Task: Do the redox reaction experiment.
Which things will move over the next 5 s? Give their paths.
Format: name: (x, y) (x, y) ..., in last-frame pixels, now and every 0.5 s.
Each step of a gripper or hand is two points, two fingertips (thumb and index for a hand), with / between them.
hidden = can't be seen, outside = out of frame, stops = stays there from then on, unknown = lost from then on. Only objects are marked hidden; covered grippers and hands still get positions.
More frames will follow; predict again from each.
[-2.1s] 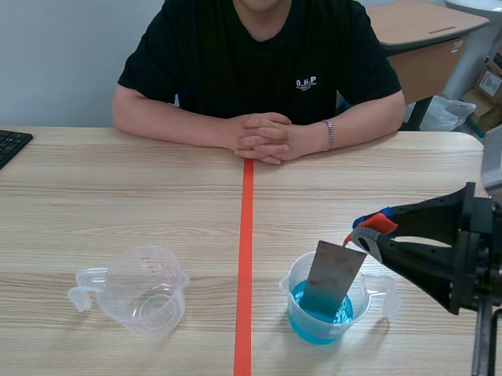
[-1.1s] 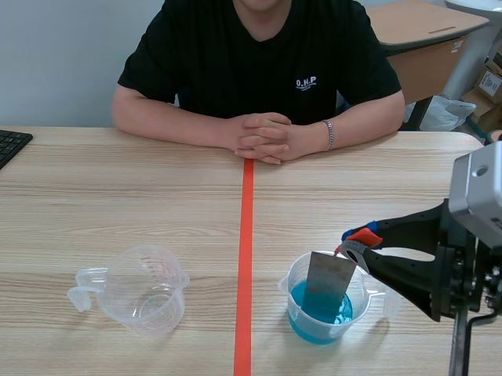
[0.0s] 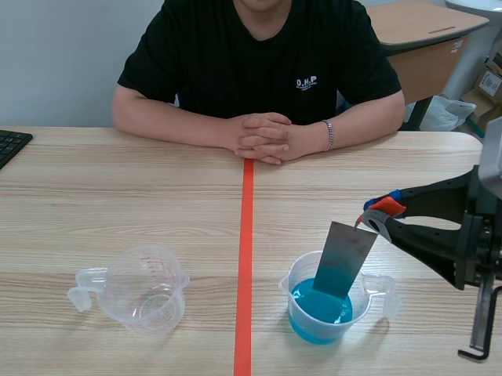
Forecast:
metal plate with red tab: (347, 255) (350, 239) (352, 223) (354, 207) (351, 214) stops
robot's left gripper: outside outside outside outside outside outside (101, 235)/(101, 235) (206, 212)/(206, 212) (230, 231)/(230, 231) (265, 251)/(265, 251) (268, 252)/(268, 252)
robot's right gripper: (369, 221)/(370, 218) (374, 212)/(375, 209) (383, 178)/(384, 174) (380, 161)/(381, 158) stops

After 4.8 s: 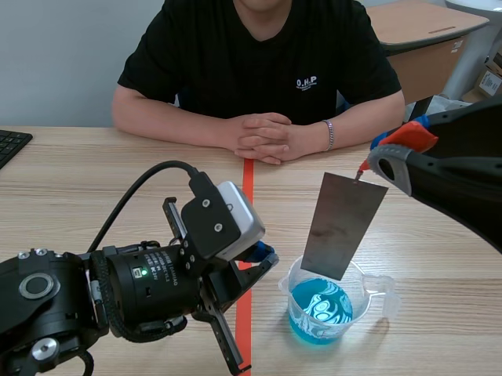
metal plate with red tab: (350, 214) (350, 214) (350, 214) (350, 214) (350, 214) (350, 214) (350, 214) (345, 185) (304, 163) (234, 160) (160, 164)
robot's left gripper: (268, 252)/(268, 252) (268, 252)/(268, 252) (268, 252)/(268, 252) (245, 254)/(245, 254) (146, 249)/(146, 249) outside outside outside outside stops
robot's right gripper: (379, 163)/(380, 160) (379, 163)/(380, 160) (379, 163)/(380, 160) (379, 163)/(380, 160) (379, 164)/(380, 160) (379, 163)/(380, 160) (379, 163)/(380, 160) (379, 147)/(380, 143) (335, 101)/(337, 98) (246, 86)/(247, 82) (143, 91)/(145, 88)

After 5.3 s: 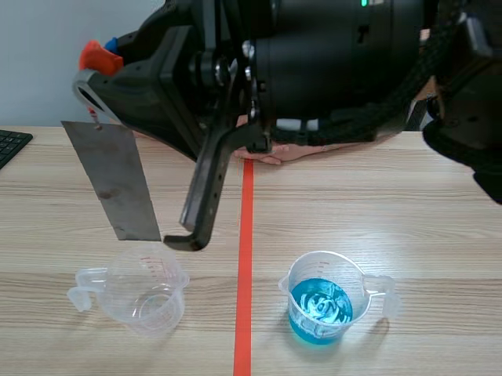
metal plate with red tab: (115, 167) (120, 181) (125, 195) (125, 224) (142, 247) (142, 257) (135, 275) (128, 297) (123, 316) (122, 320) (122, 320)
robot's right gripper: (93, 91)/(95, 88) (61, 102)/(64, 99) (100, 131)/(102, 128) (102, 165)/(103, 163) (133, 200)/(134, 198) (122, 225)/(123, 223) (105, 272)/(126, 223) (75, 293)/(122, 198) (67, 336)/(126, 210) (226, 234)/(281, 143) (352, 235)/(405, 159)

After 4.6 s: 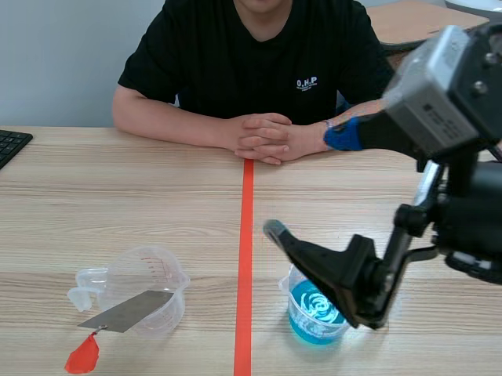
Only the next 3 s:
hand on the left: (289, 122)/(286, 136) (289, 122)/(286, 136) (289, 122)/(286, 136) (289, 122)/(286, 136) (290, 118)/(277, 126) (186, 138)/(171, 147) (63, 151)/(48, 156)
robot's left gripper: outside outside outside (10, 211)/(66, 291) (29, 179)/(101, 247) (43, 195)/(121, 250) (50, 184)/(128, 234)
robot's right gripper: (263, 228)/(317, 145) (350, 242)/(405, 160) (333, 248)/(400, 160) (336, 257)/(401, 169) stops

